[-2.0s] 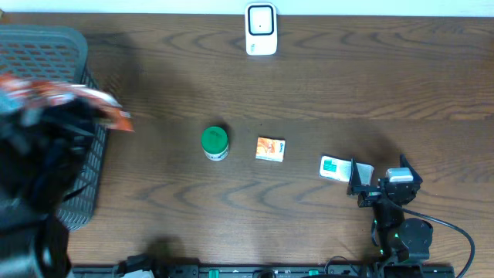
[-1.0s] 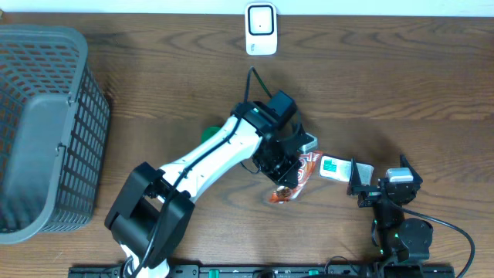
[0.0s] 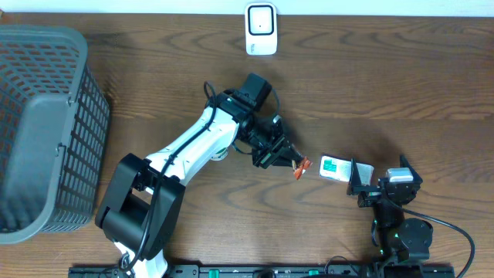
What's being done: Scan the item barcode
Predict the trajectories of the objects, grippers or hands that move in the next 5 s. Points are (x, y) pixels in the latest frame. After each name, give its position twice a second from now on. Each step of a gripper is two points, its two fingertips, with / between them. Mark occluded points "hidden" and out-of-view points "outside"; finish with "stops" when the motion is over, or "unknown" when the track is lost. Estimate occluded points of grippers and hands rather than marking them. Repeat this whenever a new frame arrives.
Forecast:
red candy bar: (297, 161) (308, 157) (310, 156) (310, 179) stops
robot's left gripper: (301, 164)/(302, 163) (310, 158)/(311, 157) (317, 156)/(318, 154) (301, 160)/(321, 137) (265, 142)/(300, 139) (115, 45)/(176, 27) (39, 27)/(101, 11) outside/(27, 96) outside outside outside
robot's right gripper: (354, 158)/(397, 155) (354, 158)/(397, 155) (354, 158)/(397, 155) (354, 158)/(397, 155) (354, 158)/(397, 155) (354, 158)/(397, 155) (353, 158)/(397, 154) (362, 157)/(409, 151) (327, 207)/(361, 176) (338, 182)/(377, 164) (376, 40)/(431, 30)

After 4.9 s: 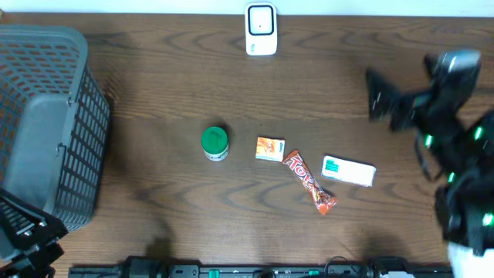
red candy bar: (310, 181) (310, 181) (310, 181) (310, 181) (310, 181) (310, 181) (310, 181) (310, 181) (310, 181) (308, 182) (293, 180)
robot's left gripper: outside outside/(35, 176) outside/(42, 177) (1, 213)/(58, 181) (5, 214)/(62, 183) (11, 217)/(67, 186) (45, 209)/(81, 176) (57, 207)/(87, 173) (58, 207)/(87, 173) (59, 211)/(89, 177) (59, 211)/(89, 177)
robot's right gripper: (370, 63)/(423, 51) (337, 41)/(384, 21) (327, 162)/(371, 138) (290, 191)/(323, 170) (288, 194)/(319, 178) (295, 207)/(324, 194) (299, 207)/(328, 196) (312, 210)/(336, 199) (320, 207)/(331, 201) (326, 204)/(326, 204) (294, 204)/(294, 204)

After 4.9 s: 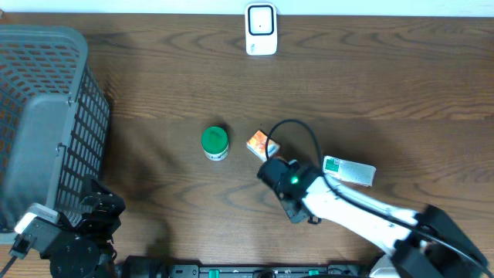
red candy bar: (296, 182) (281, 172) (272, 166) (275, 167) (279, 166) (279, 166) (279, 166) (279, 166) (285, 169) (285, 183) (283, 187)
robot's right gripper: (306, 204)/(306, 204) (280, 194)/(280, 194) (278, 191)/(278, 191) (284, 190)/(284, 190) (275, 183)/(293, 181) (273, 171)/(292, 171) (273, 172)/(287, 172) (281, 181)/(281, 181) (285, 182)/(285, 182) (300, 184)/(300, 184) (292, 193)/(320, 190)

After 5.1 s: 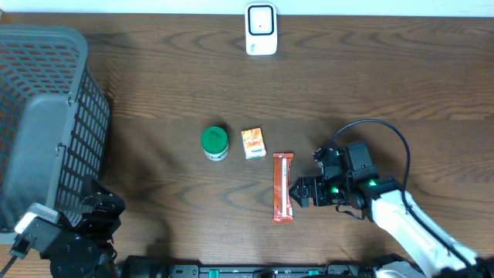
red candy bar: (283, 188) (283, 188) (283, 188) (283, 189) (283, 189) (290, 187) (293, 188) (298, 173) (293, 107) (294, 59) hidden
robot's right gripper: (290, 191)/(319, 189) (276, 183)/(297, 182) (274, 188)/(293, 190) (278, 193)/(289, 196) (282, 199)/(282, 199) (288, 193)/(288, 193) (293, 200)/(293, 200) (296, 186)/(296, 186) (293, 116)/(293, 116) (296, 56)/(296, 56) (283, 34)/(283, 34)

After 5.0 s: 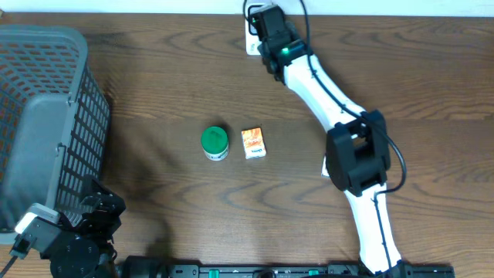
red candy bar: hidden (289, 53) (293, 61) (293, 61) (293, 61) (300, 61) (381, 65) hidden hidden (490, 198) (490, 198)
robot's right gripper: (283, 34)/(283, 34) (278, 35)/(278, 35) (275, 57)/(275, 57) (266, 81)/(295, 65) (274, 70)/(305, 61) (295, 70)/(295, 70) (364, 82)/(364, 82) outside (482, 154)/outside (387, 102)/(428, 103) (323, 157)/(355, 142)

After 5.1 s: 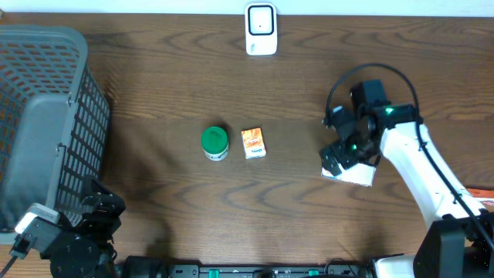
robot's right gripper: (325, 164)/(356, 147) (334, 175)/(357, 148) (331, 177)/(353, 150) (325, 176)/(349, 152) (334, 183)/(357, 157) (344, 178)/(359, 146) (319, 182)/(330, 150) (310, 189)/(321, 157) (327, 186)/(336, 158) (336, 181)/(341, 164) (330, 164)/(333, 151)

